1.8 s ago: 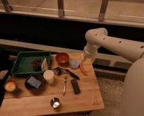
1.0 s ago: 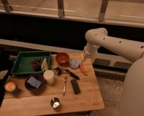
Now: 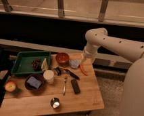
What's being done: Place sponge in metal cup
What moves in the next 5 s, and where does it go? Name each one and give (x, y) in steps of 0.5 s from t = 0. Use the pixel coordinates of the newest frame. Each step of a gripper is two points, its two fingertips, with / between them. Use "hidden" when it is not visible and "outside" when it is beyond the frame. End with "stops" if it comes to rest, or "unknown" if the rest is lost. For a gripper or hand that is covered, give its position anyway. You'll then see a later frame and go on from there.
robot's right gripper: (81, 63)/(93, 62) (80, 63)/(91, 61) (64, 61)/(74, 56) (54, 63)/(64, 56) (52, 64)/(62, 57) (39, 67)/(48, 59) (31, 72)/(39, 63) (30, 74)/(38, 65) (28, 82)/(36, 73) (28, 83)/(35, 75) (29, 83)/(36, 75)

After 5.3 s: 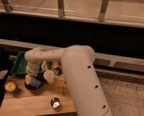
blue sponge: (34, 82) (34, 83) (35, 81) (37, 80) (38, 79) (40, 77) (44, 81) (44, 83) (44, 86) (50, 93) (54, 101)
robot's right gripper: (28, 83)/(36, 75) (27, 85)/(34, 77) (29, 82)/(31, 81) (32, 77)/(33, 76) (33, 74)/(34, 74) (36, 72)/(37, 71) (41, 77)/(41, 77) (40, 77)/(41, 76) (38, 80)/(38, 79) (45, 87)/(46, 87) (50, 95)/(51, 94)

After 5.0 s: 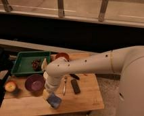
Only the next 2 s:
blue sponge: (54, 101) (54, 104) (55, 103) (55, 103) (54, 103)
robot's right gripper: (50, 95)/(51, 94) (48, 101)/(54, 96) (46, 103)/(59, 93) (45, 101)/(58, 91) (42, 98)/(55, 87)

